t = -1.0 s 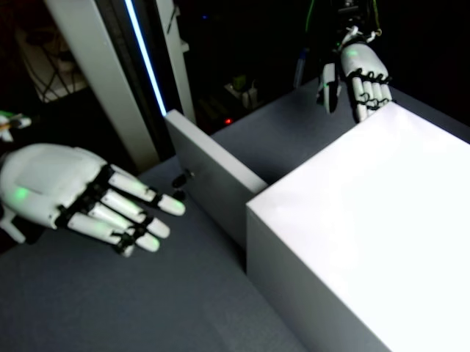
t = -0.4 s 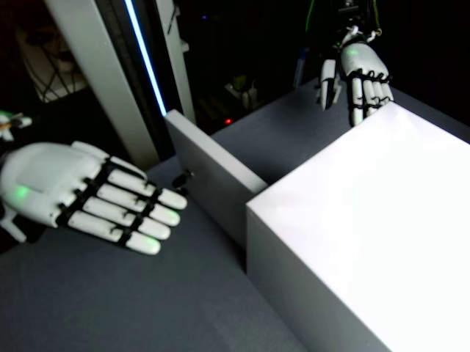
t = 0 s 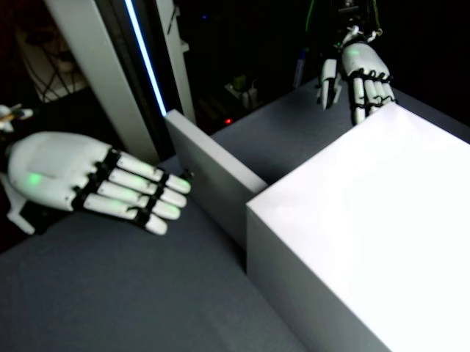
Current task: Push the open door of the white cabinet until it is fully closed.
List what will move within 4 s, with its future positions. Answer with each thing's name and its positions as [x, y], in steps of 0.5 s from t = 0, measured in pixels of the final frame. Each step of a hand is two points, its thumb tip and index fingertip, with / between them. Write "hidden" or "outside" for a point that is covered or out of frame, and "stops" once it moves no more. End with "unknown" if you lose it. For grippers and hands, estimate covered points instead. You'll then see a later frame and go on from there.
white cabinet door: [217, 183] [230, 177] [278, 167] [278, 167] [289, 169] [305, 173] hidden hidden hidden
left robot hand: [152, 174]/[189, 188] [184, 160]/[214, 165] [219, 147]/[242, 152] [242, 147]/[264, 146] [257, 146]/[278, 145] [273, 150]/[294, 150] [286, 156]/[307, 157] [287, 153]/[311, 153] [283, 149]/[311, 147]
right robot hand: [325, 109]/[360, 126] [328, 108]/[366, 122] [333, 106]/[372, 120] [335, 105]/[375, 118] [336, 104]/[376, 117] [335, 103]/[377, 117] [337, 104]/[379, 116] stops

